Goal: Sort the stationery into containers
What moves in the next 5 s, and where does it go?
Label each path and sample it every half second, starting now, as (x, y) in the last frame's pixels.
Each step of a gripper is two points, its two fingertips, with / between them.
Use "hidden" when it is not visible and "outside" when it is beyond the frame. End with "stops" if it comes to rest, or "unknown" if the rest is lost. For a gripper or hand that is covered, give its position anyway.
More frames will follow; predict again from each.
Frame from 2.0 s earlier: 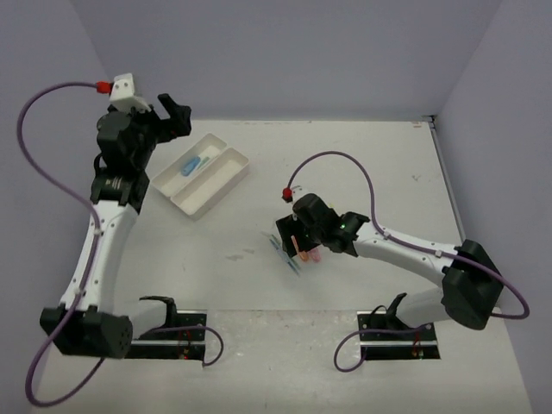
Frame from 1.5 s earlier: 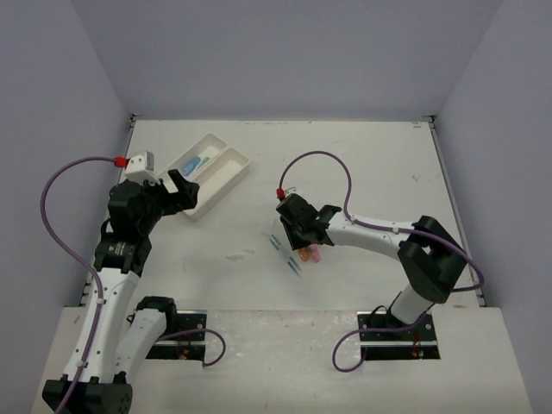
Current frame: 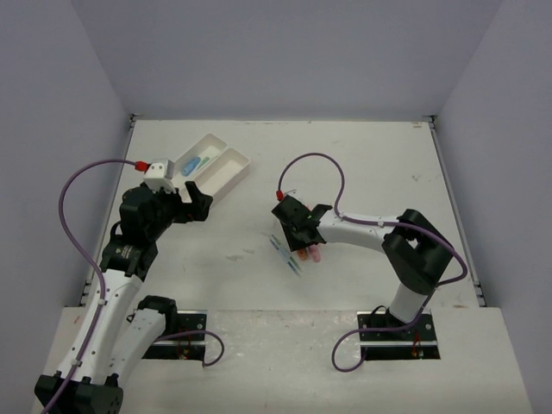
orange highlighter: (299, 246) (297, 244) (294, 240) (285, 232) (274, 223) (270, 216) (265, 202) (264, 201) (267, 209) (276, 221) (284, 232)
robot's left gripper: (181, 197)/(210, 197) (183, 197)/(212, 198) (195, 199)/(221, 200) (257, 203)/(266, 208) (271, 208)/(272, 209) (269, 203)/(270, 203) (262, 186)/(263, 186) (263, 190)/(263, 190) (266, 197)/(266, 198) (269, 203)/(269, 204) (253, 188)/(260, 203)
robot's right gripper: (295, 245)/(304, 242) (293, 246)/(301, 243) (293, 244)/(299, 242) (275, 225)/(281, 221) (272, 226)/(279, 222) (269, 225)/(275, 221) (267, 238)/(286, 227) (270, 229)/(279, 223) (263, 226)/(270, 222) (260, 220)/(262, 218) (281, 248)/(281, 243)

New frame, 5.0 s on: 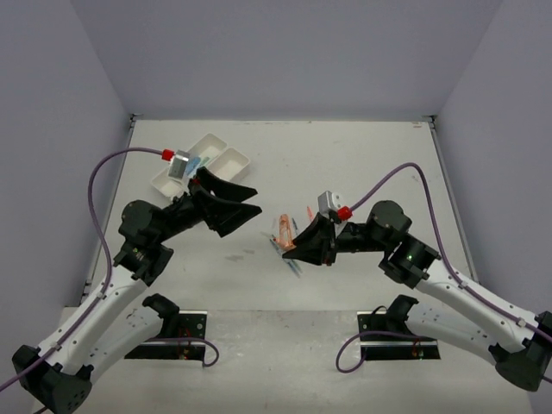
orange highlighter: (285, 233) (281, 235) (277, 232) (279, 230) (283, 230) (286, 241) (288, 249) (282, 241) (278, 231) (277, 225) (264, 212)
robot's left gripper: (256, 190)/(260, 206) (282, 218)/(275, 228) (280, 226)/(278, 229) (277, 215)/(277, 218) (270, 201)/(270, 204) (272, 194)/(276, 209) (284, 220)/(281, 224) (277, 231)/(276, 233) (272, 214)/(271, 217) (276, 214)/(276, 217) (266, 201)/(266, 204)
robot's right gripper: (283, 252)/(282, 247) (286, 264)/(284, 258) (282, 251)/(281, 245) (281, 243)/(281, 238) (282, 249)/(282, 244) (284, 260)/(283, 255) (295, 273)/(293, 267) (287, 264)/(285, 258) (282, 245)/(282, 239) (279, 239)/(279, 235) (260, 217)/(260, 212)

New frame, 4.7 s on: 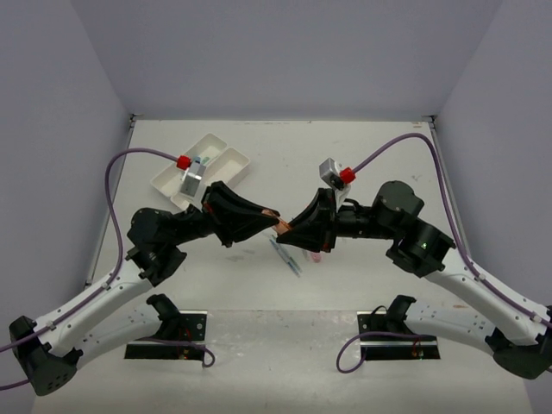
orange highlighter: (278, 223) (255, 204) (237, 158) hidden (192, 170) stops
green pen: (286, 253) (286, 253) (286, 253) (286, 253) (286, 253) (286, 253) (286, 253) (286, 253) (289, 252) (292, 253) (319, 228)
robot's left gripper: (278, 214)/(278, 217) (259, 199)/(259, 202) (238, 148)/(240, 148) (196, 138)/(198, 139) (183, 151)/(202, 159) (162, 122)/(197, 117) (164, 196)/(196, 193) (170, 206)/(201, 203) (171, 205)/(202, 203) (171, 206)/(202, 203) (219, 214)/(248, 214)
robot's right gripper: (277, 235)/(278, 231) (252, 213)/(253, 209) (277, 227)/(296, 209) (309, 226)/(335, 211) (310, 229)/(336, 215) (307, 234)/(333, 228) (289, 244)/(301, 239) (286, 246)/(290, 244) (286, 249)/(289, 247) (290, 250)/(291, 250) (313, 223)/(313, 223)

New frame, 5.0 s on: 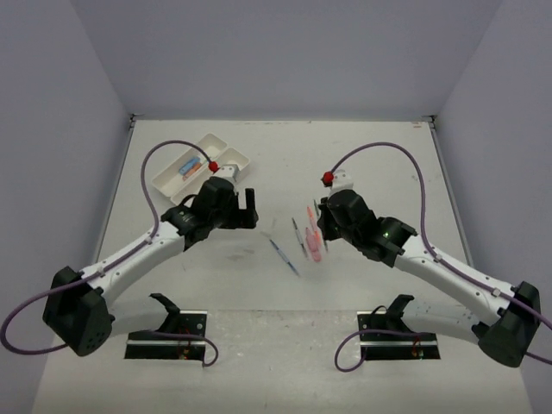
green pen: (321, 226) (331, 234) (335, 234) (335, 234) (334, 234) (332, 235) (317, 244) (299, 246) stops
clear pen cap: (249, 251) (249, 251) (249, 251) (249, 251) (249, 251) (249, 251) hidden (288, 206) (290, 207) stops
robot's left gripper: (227, 216)/(255, 217) (242, 226)/(254, 220) (242, 239)/(245, 237) (244, 248)/(248, 244) (246, 250)/(250, 246) (247, 252)/(251, 249) (259, 235)/(259, 235) (287, 203)/(287, 203) (290, 207)/(290, 207) stops
robot's right gripper: (320, 222)/(321, 222) (331, 230)/(332, 230) (335, 230)/(336, 230) (335, 230)/(335, 230) (334, 230)/(335, 230) (334, 230)/(334, 230) (307, 245)/(307, 245) (286, 248)/(286, 248) (291, 243)/(291, 242) stops

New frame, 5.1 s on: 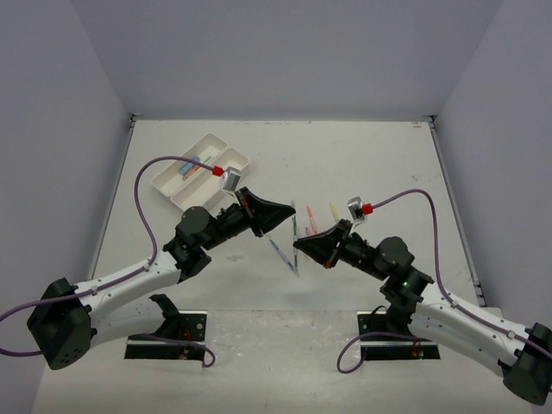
green pen: (295, 244) (296, 242) (296, 236) (295, 222) (291, 221) (288, 225) (287, 225) (287, 225) (285, 222) (283, 220) (289, 207)
clear pen cap: (293, 209) (294, 212) (294, 212) (291, 200) (287, 198) (284, 202) (283, 201) (281, 202) (277, 200) (273, 198) (278, 183)
robot's left gripper: (293, 208)/(293, 208) (294, 212)/(295, 212) (295, 214)/(295, 214) (292, 215)/(294, 218) (288, 210)/(292, 216) (291, 212)/(292, 212) (289, 208)/(294, 216) (284, 196)/(290, 206) (287, 200)/(287, 201) (279, 199)/(279, 199) (279, 199)/(279, 199)
robot's right gripper: (295, 242)/(295, 241) (295, 239)/(296, 239) (296, 234)/(297, 233) (294, 221)/(295, 221) (292, 220)/(292, 219) (287, 224)/(288, 223) (276, 230)/(277, 228) (277, 232)/(278, 230) (277, 233)/(278, 231) (275, 226)/(276, 224) (276, 202)/(277, 201)

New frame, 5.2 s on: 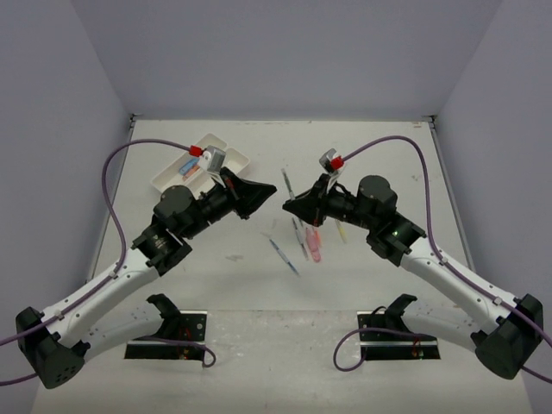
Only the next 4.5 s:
green pen: (293, 200) (298, 204) (294, 207) (290, 209) (280, 206) (271, 202) hidden hidden (216, 189) (216, 189)
clear pen cap: (285, 176) (290, 182) (285, 184) (280, 186) (274, 183) (268, 179) hidden hidden (223, 179) (223, 179)
robot's left gripper: (275, 187)/(275, 187) (281, 175)/(290, 186) (293, 180)/(296, 188) (294, 184)/(294, 185) (282, 177)/(282, 177) (273, 171)/(273, 171) (238, 137)/(239, 137) (220, 156)/(224, 159) (208, 129)/(230, 137) (177, 154)/(209, 155)
robot's right gripper: (284, 204)/(285, 202) (288, 211)/(289, 209) (287, 219)/(287, 217) (285, 217)/(286, 214) (266, 204)/(267, 202) (267, 210)/(277, 188) (309, 214)/(332, 196) (309, 216)/(334, 202) (308, 227)/(326, 222) (313, 250)/(323, 247)

